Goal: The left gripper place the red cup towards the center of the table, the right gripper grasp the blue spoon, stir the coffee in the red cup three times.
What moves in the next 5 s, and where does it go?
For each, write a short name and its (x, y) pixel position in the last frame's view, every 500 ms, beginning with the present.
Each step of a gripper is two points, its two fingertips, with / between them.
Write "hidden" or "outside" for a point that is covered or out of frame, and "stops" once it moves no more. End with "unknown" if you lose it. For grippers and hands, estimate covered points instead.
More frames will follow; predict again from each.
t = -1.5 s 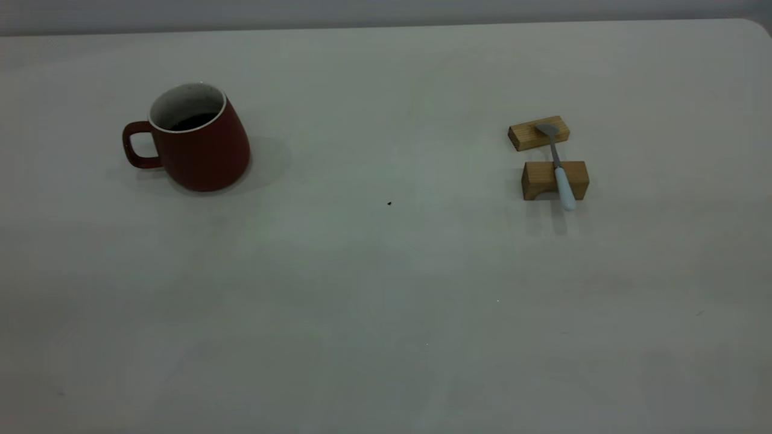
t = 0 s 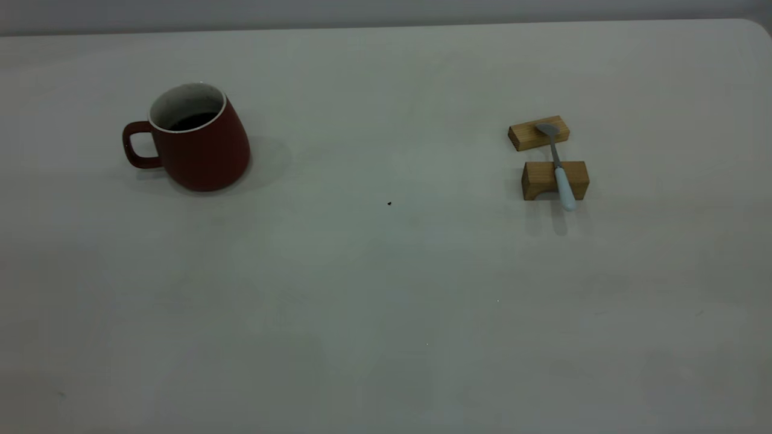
red cup: (194, 137) (194, 137) (194, 137) (221, 138) (257, 138) (297, 139) (350, 140) stops
robot's left gripper: outside outside (11, 78)/(33, 107) (98, 110)/(102, 141) (166, 117)/(162, 150) (267, 131)/(266, 167) (308, 133)/(311, 169) outside outside outside outside

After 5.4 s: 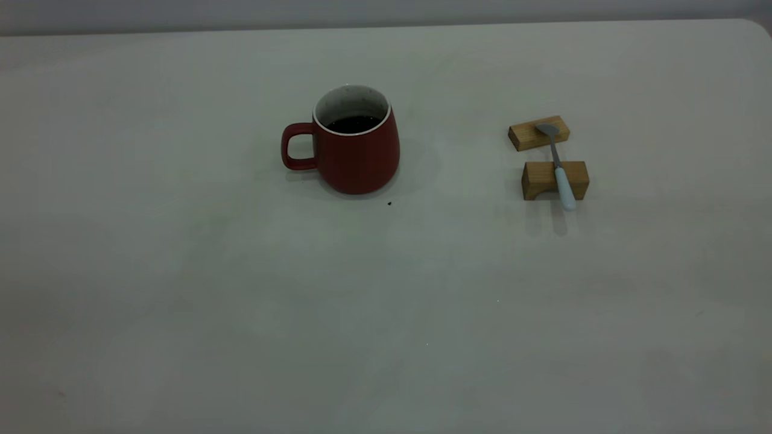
blue-handled spoon: (558, 166) (558, 166) (558, 166) (558, 166) (558, 166) (558, 166) (558, 166) (514, 138) (419, 84) (331, 44) (290, 13)
robot's right gripper: outside outside outside (606, 101)/(656, 103) (553, 140)/(603, 148) (536, 178)/(584, 184) (539, 203)/(577, 207) (555, 164)/(567, 165) (378, 129)/(389, 135) (282, 56)/(292, 68) (248, 14)/(256, 30)

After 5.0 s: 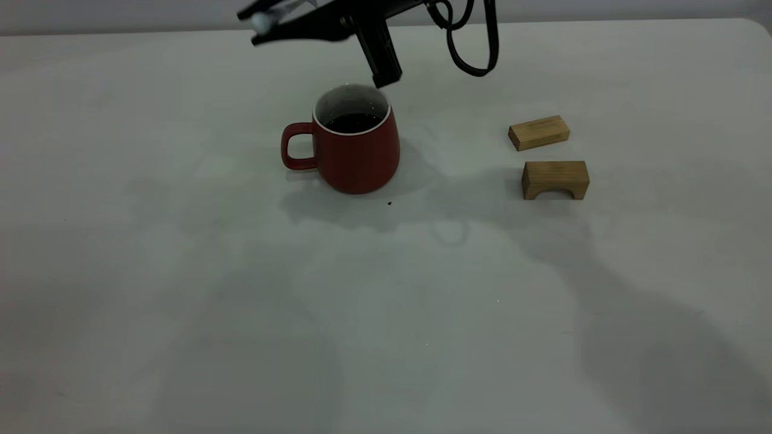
blue-handled spoon: (289, 11) (299, 43) (316, 73) (341, 94) (352, 91) (363, 87) (361, 83) (353, 78) (360, 92) (370, 121) (361, 135)
robot's right gripper: (250, 19)/(258, 35) (246, 1)/(249, 16) (291, 39)/(290, 49) (299, 61)/(297, 70) (330, 69)/(329, 77) (324, 40)/(323, 49) (280, 34)/(278, 43) (333, 45)/(332, 53) (321, 15)/(324, 50) (343, 21)/(384, 66) outside

